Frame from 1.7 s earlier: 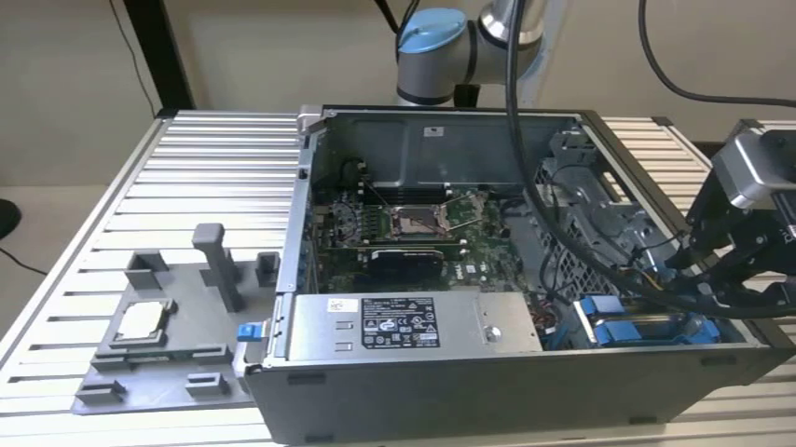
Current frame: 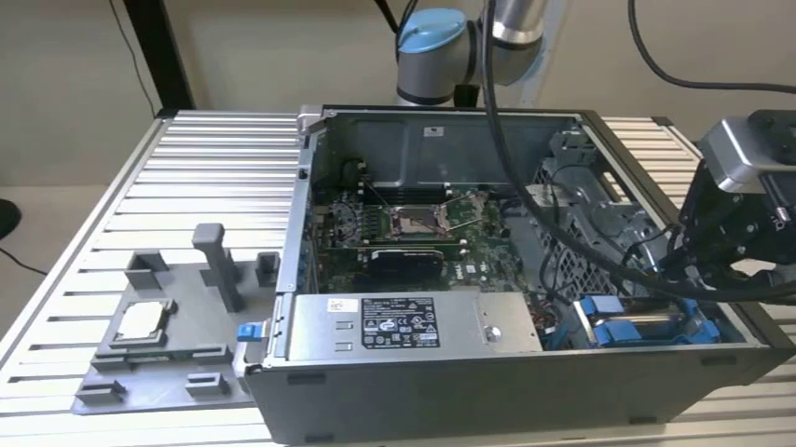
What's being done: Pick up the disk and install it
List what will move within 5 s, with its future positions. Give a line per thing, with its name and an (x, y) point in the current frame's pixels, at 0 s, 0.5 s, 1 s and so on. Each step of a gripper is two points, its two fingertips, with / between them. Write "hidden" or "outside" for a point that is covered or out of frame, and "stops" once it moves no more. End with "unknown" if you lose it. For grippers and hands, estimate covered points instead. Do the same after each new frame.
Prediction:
gripper: (667, 268)/(667, 268) (656, 274)/(656, 274) (646, 281)/(646, 281) (645, 283)/(645, 283) (648, 283)/(648, 283) (647, 283)/(647, 283) (647, 280)/(647, 280) (649, 280)/(649, 280) (649, 274)/(649, 274) (651, 228)/(682, 316) (661, 225)/(691, 313)

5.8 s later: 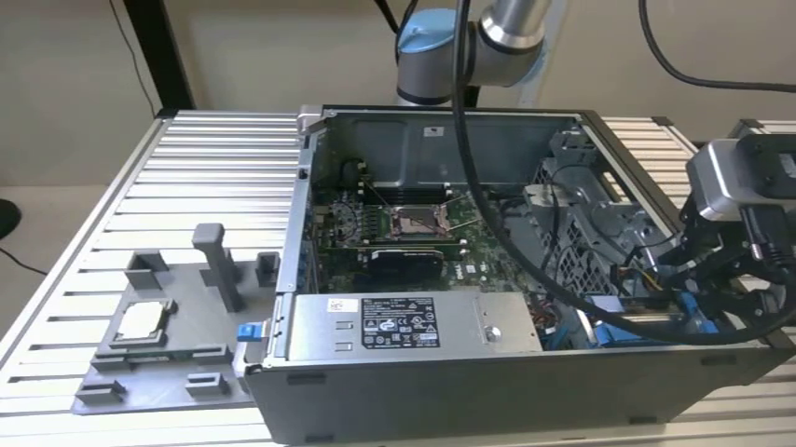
gripper: (667, 223)/(690, 311) (672, 227)/(693, 314) (680, 229)/(701, 315) (681, 230)/(702, 316) (680, 230)/(700, 316) (680, 230)/(699, 316) (679, 275)/(679, 275) (678, 273)/(678, 273) (680, 270)/(680, 270) (677, 266)/(677, 266) (672, 272)/(672, 272)

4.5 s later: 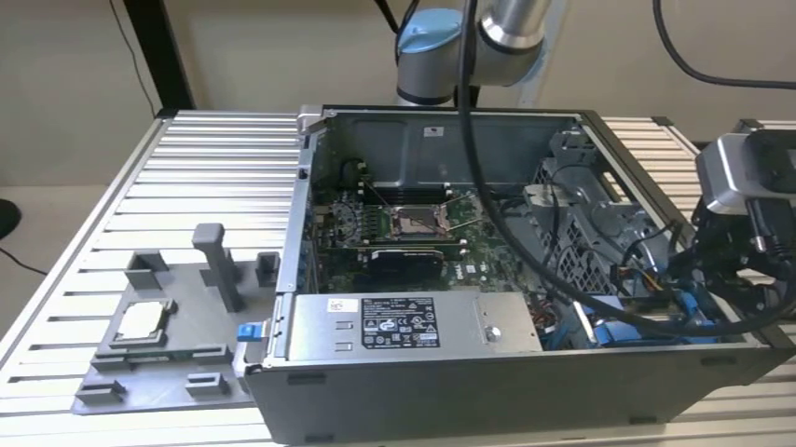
black drive cable connector: (670, 267) (663, 270) (655, 272) (648, 275) (643, 275) (639, 274) (637, 275) stops
gripper: (677, 266)/(677, 266) (672, 272)/(672, 272) (660, 275)/(660, 275) (653, 279)/(653, 279) (659, 285)/(659, 285) (655, 283)/(655, 283) (653, 283)/(653, 283) (655, 283)/(655, 283) (659, 283)/(659, 283) (655, 281)/(655, 281) (649, 281)/(649, 281)

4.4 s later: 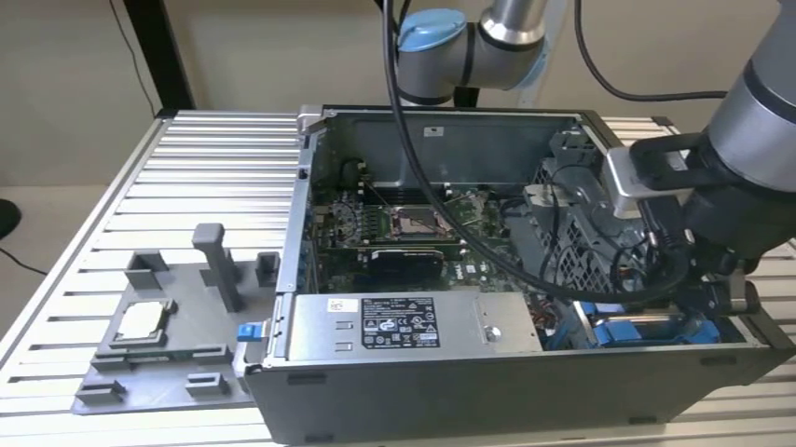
gripper: (656, 282)/(656, 282) (650, 281)/(650, 281) (649, 283)/(649, 283) (648, 285)/(648, 285) (648, 287)/(648, 287) (648, 288)/(648, 288) (648, 288)/(648, 288) (649, 289)/(649, 289) (648, 292)/(648, 292) stops

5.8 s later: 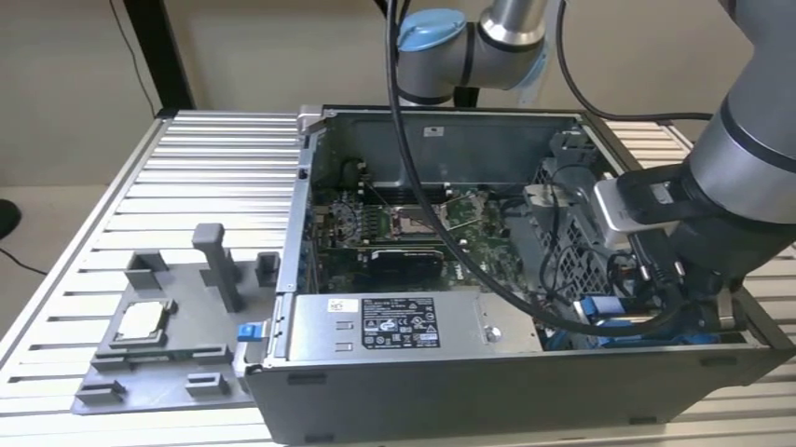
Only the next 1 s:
gripper: (644, 297)/(644, 297) (633, 253)/(668, 335) (642, 239)/(680, 322)

